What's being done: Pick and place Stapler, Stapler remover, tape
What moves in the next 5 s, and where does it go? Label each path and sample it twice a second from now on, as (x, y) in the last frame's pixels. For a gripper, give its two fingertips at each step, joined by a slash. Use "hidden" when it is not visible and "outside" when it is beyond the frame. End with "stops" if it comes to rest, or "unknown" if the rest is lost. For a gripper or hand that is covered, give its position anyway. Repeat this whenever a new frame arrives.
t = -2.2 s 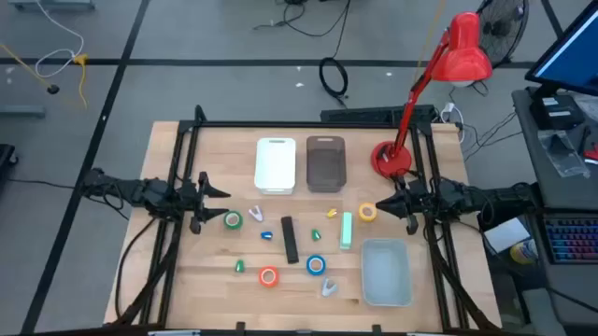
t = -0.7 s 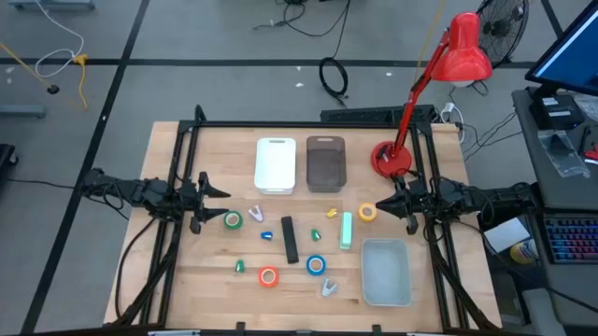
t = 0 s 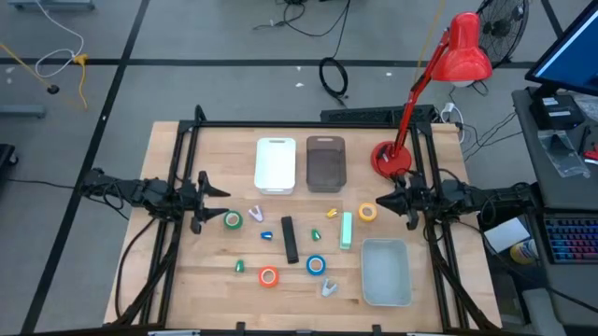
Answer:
robot's left gripper: (230, 196)/(229, 210) (230, 193)/(229, 208) (230, 194)/(229, 208) (230, 194)/(229, 208) (230, 194)/(229, 208) (230, 194)/(229, 208) (230, 194)/(229, 208) (230, 194)/(229, 208) (230, 194)/(229, 208) (230, 195)/(229, 206) (227, 187)/(223, 196)
robot's right gripper: (376, 200)/(376, 200) (376, 191)/(375, 190) (352, 213)/(352, 212) (347, 221)/(348, 220) (343, 225)/(352, 220) (343, 228)/(354, 223) (344, 229)/(357, 227) (343, 234)/(355, 233) (343, 233)/(350, 233) (343, 233)/(350, 233) (336, 221)/(342, 222)

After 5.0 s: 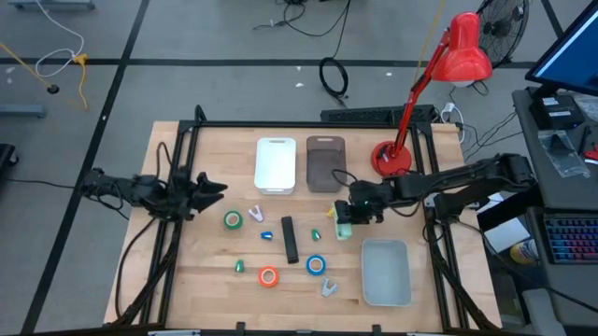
mint green stapler: (342, 220) (319, 198) (306, 178) (298, 162) (294, 158) (291, 159) (291, 159) stops
robot's left gripper: (227, 187)/(223, 196) (232, 179)/(229, 186) (246, 174)/(249, 182) (259, 160)/(265, 170) (276, 154)/(285, 166) (278, 153)/(288, 165) (281, 156)/(290, 168) (280, 154)/(292, 171) (280, 150)/(295, 171) stops
robot's right gripper: (336, 221)/(342, 222) (315, 201)/(319, 200) (297, 185)/(301, 180) (294, 165)/(299, 159) (289, 163)/(294, 157) (289, 165)/(294, 159) (289, 166)/(294, 159) (289, 166)/(294, 159) (288, 167)/(293, 160) (288, 167)/(293, 161) (285, 171)/(290, 164)

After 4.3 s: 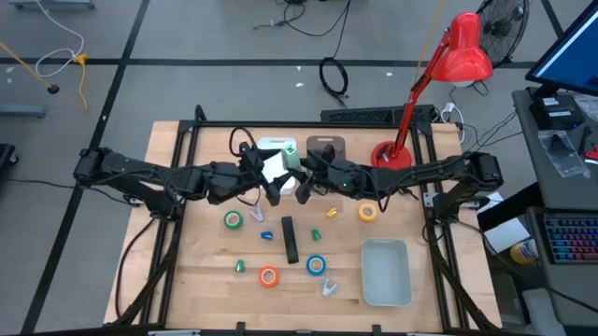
mint green stapler: (291, 160) (290, 162) (289, 165) (289, 166) (289, 166) (286, 165) (285, 164) (283, 167) (272, 157) (267, 154) (279, 159)
robot's left gripper: (281, 150)/(295, 170) (280, 148)/(295, 168) (288, 152)/(299, 172) (290, 157)/(297, 167) (290, 158)/(297, 168) (287, 156)/(292, 166) (286, 156)/(292, 165) (285, 158)/(291, 167) (272, 146)/(279, 154) (268, 144)/(275, 148) (279, 150)/(285, 151)
robot's right gripper: (288, 167)/(293, 160) (287, 169)/(292, 162) (286, 171)/(290, 164) (285, 173)/(289, 165) (285, 173)/(290, 166) (285, 174)/(290, 165) (284, 174)/(289, 165) (284, 180)/(288, 169) (291, 181)/(296, 169) (295, 184)/(300, 173) (295, 184)/(300, 173)

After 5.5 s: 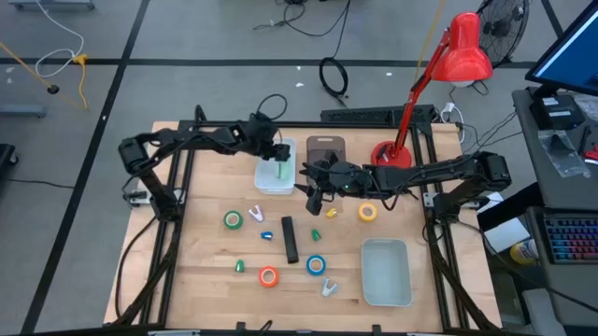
robot's left gripper: (283, 154)/(290, 155) (283, 152)/(290, 153) (289, 155)/(295, 155) (288, 156)/(294, 157) (289, 157)/(297, 159) (267, 144)/(272, 147) (227, 163)/(231, 165) (245, 172)/(248, 173) (259, 178)/(262, 180) (243, 181)/(247, 182) (230, 193)/(232, 195)
robot's right gripper: (295, 184)/(300, 173) (295, 184)/(300, 173) (295, 184)/(299, 173) (294, 182)/(299, 171) (294, 182)/(299, 171) (294, 182)/(299, 171) (293, 202)/(295, 190) (293, 209)/(295, 198) (293, 209)/(295, 198) (295, 215)/(296, 204) (306, 233)/(307, 222)

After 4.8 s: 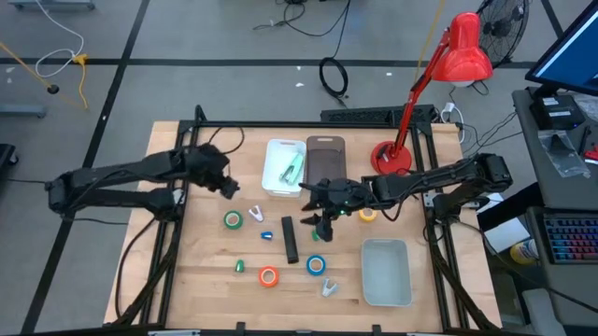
robot's left gripper: (236, 187)/(239, 189) (220, 191)/(220, 194) (209, 196)/(208, 200) (207, 197)/(207, 201) (208, 194)/(208, 198) stops
robot's right gripper: (301, 225)/(302, 215) (302, 236)/(306, 225) (288, 250)/(293, 243) (293, 241)/(300, 237) (289, 240)/(301, 235) (283, 239)/(295, 233) (279, 241)/(292, 236) (283, 251)/(296, 246) stops

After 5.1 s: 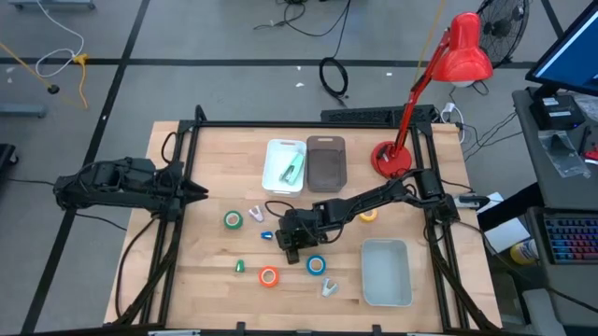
black stapler: (290, 241) (286, 238) (281, 223) (275, 197) (276, 179) (283, 164) (286, 157) (287, 155) stops
robot's left gripper: (208, 192)/(208, 197) (208, 192)/(208, 197) (214, 187)/(213, 191) (249, 188)/(248, 193) (263, 172)/(264, 175) (268, 158)/(271, 162) (271, 147)/(277, 154) (275, 146)/(281, 153) (277, 144)/(283, 152) (277, 144)/(283, 152) (278, 145)/(285, 159)
robot's right gripper: (283, 249)/(296, 248) (286, 245)/(292, 245) (280, 226)/(285, 225) (273, 203)/(277, 200) (279, 191)/(284, 186) (285, 171)/(290, 166) (289, 162)/(295, 157) stops

